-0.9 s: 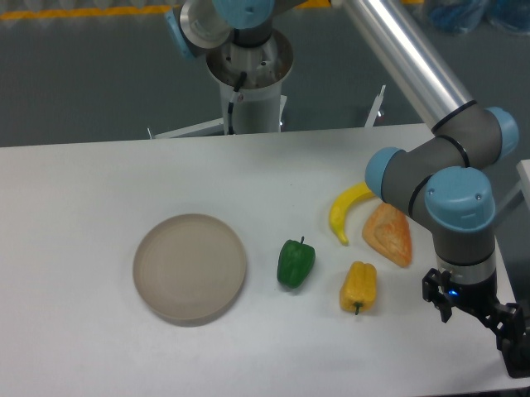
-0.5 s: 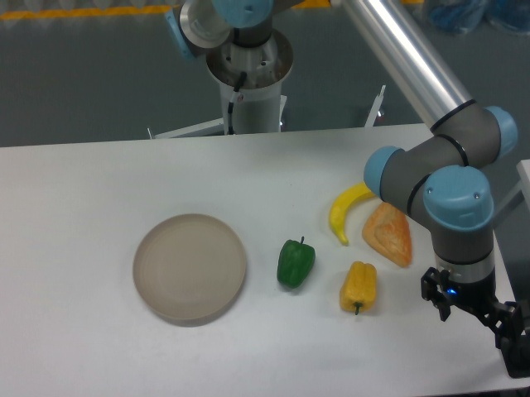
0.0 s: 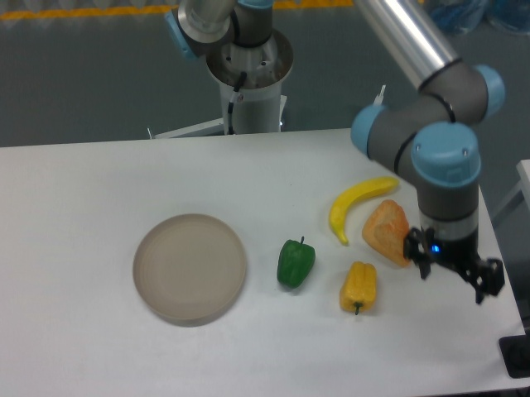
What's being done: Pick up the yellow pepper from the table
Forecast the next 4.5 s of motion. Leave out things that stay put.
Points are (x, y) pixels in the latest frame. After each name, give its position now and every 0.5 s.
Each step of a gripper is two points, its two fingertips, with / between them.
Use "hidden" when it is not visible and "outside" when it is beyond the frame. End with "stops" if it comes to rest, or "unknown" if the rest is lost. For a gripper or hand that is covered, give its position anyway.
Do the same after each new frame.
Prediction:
yellow pepper: (359, 287) (359, 287) (359, 287) (359, 287) (359, 287) (359, 288) (366, 293) (387, 284) (409, 275) (421, 270)
gripper: (482, 308)/(430, 285) (436, 260)/(384, 247) (413, 281)/(364, 272) (396, 281)/(350, 270) (382, 287)/(338, 275) (377, 289)/(344, 280) (374, 291)/(356, 286) (416, 281)/(396, 273) (436, 271)/(417, 262) (436, 270)/(417, 262)

